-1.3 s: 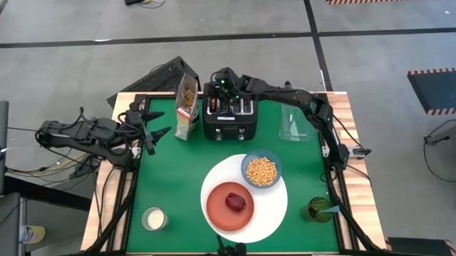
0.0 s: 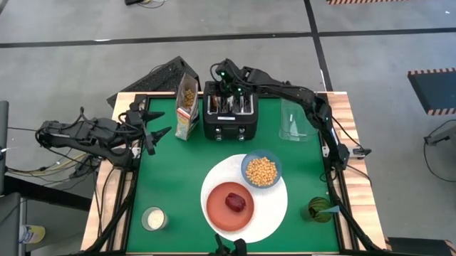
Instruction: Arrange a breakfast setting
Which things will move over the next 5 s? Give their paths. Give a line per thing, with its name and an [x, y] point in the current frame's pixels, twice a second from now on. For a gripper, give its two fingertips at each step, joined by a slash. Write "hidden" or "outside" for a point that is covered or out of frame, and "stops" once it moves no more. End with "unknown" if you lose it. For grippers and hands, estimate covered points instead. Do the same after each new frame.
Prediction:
bagel half: [217, 97] [216, 112] [214, 126] [213, 141] [217, 180] [217, 206] [217, 212] [217, 211] [217, 209] [221, 208] [224, 209]
robot's right gripper: [214, 91]/[216, 92] [212, 89]/[214, 89] [217, 100]/[219, 100] [216, 143]/[217, 141] [221, 185]/[222, 182] [223, 216]/[222, 213] [222, 219]/[222, 216] [221, 217]/[221, 214] [221, 218]/[221, 215] [226, 214]/[225, 211] [229, 216]/[228, 209]

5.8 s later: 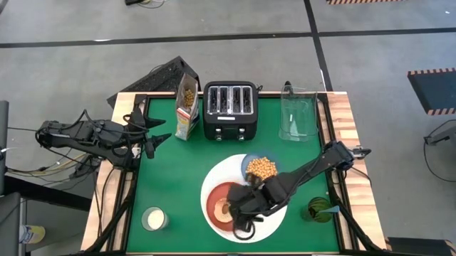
robot's right gripper: [236, 209]/[239, 201] [271, 222]/[276, 217] [290, 241]/[297, 240] [300, 232]/[304, 231] [302, 213]/[305, 212] [292, 206]/[295, 205] [300, 214]/[305, 211] [303, 219]/[309, 215] [328, 226]/[338, 223] [333, 222]/[343, 218] [333, 216]/[343, 213]

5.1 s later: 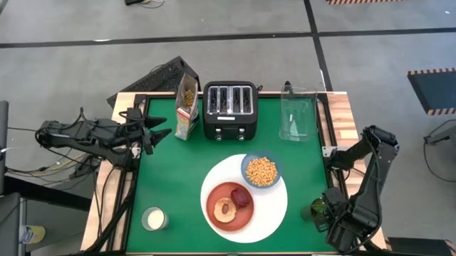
spoon with blue handle: hidden hidden hidden hidden hidden hidden [320, 206] [321, 203] [313, 183] [298, 182] [289, 186]
robot's left gripper: [168, 119]/[173, 129] [169, 120]/[174, 130] [171, 121]/[176, 131] [171, 121]/[176, 131] [171, 121]/[176, 131] [171, 121]/[176, 131] [171, 120]/[176, 130] [169, 118]/[175, 128] [169, 118]/[175, 127] [172, 120]/[178, 130] [177, 125]/[182, 136]
robot's right gripper: [332, 215]/[342, 212] [328, 207]/[338, 205] [331, 206]/[335, 205] [333, 204]/[336, 203] [334, 201]/[335, 200] [331, 199]/[332, 199] [335, 195]/[337, 194] [343, 186]/[344, 186] [337, 168]/[338, 168] [318, 171]/[319, 170] [303, 179]/[304, 178]

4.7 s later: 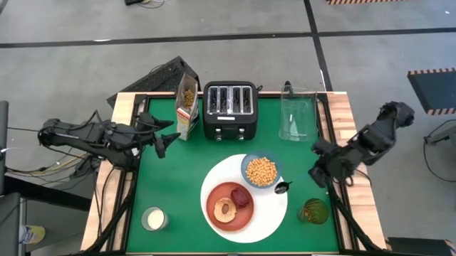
spoon with blue handle: [292, 182] [286, 188] [280, 196] [277, 202] [274, 208] [273, 210] [271, 212] stops
robot's left gripper: [175, 122]/[181, 132] [177, 124]/[181, 135] [177, 126]/[181, 137] [177, 126]/[181, 137] [177, 126]/[181, 137] [176, 126]/[181, 137] [177, 126]/[181, 137] [176, 127]/[180, 138] [148, 115]/[149, 126] [143, 121]/[143, 132] [160, 131]/[160, 143]
robot's right gripper: [310, 173]/[310, 173] [298, 178]/[299, 177] [293, 183]/[293, 183] [292, 192]/[292, 192] [287, 192]/[288, 192] [285, 194]/[286, 193] [284, 193]/[286, 190] [281, 194]/[282, 192] [292, 169]/[289, 164] [289, 165]/[286, 160] [285, 168]/[282, 164]

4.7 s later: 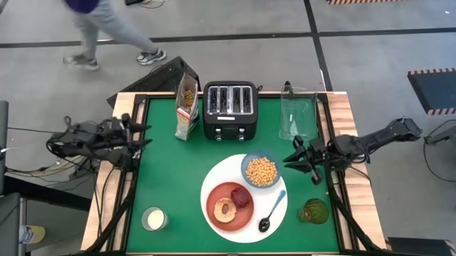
robot's left gripper: [151, 127]/[152, 139] [164, 133]/[166, 144] [174, 140]/[176, 151] stops
robot's right gripper: [286, 166]/[283, 161] [285, 169]/[282, 165] [284, 168]/[282, 164] [283, 169]/[280, 165] [280, 172]/[279, 169] stops

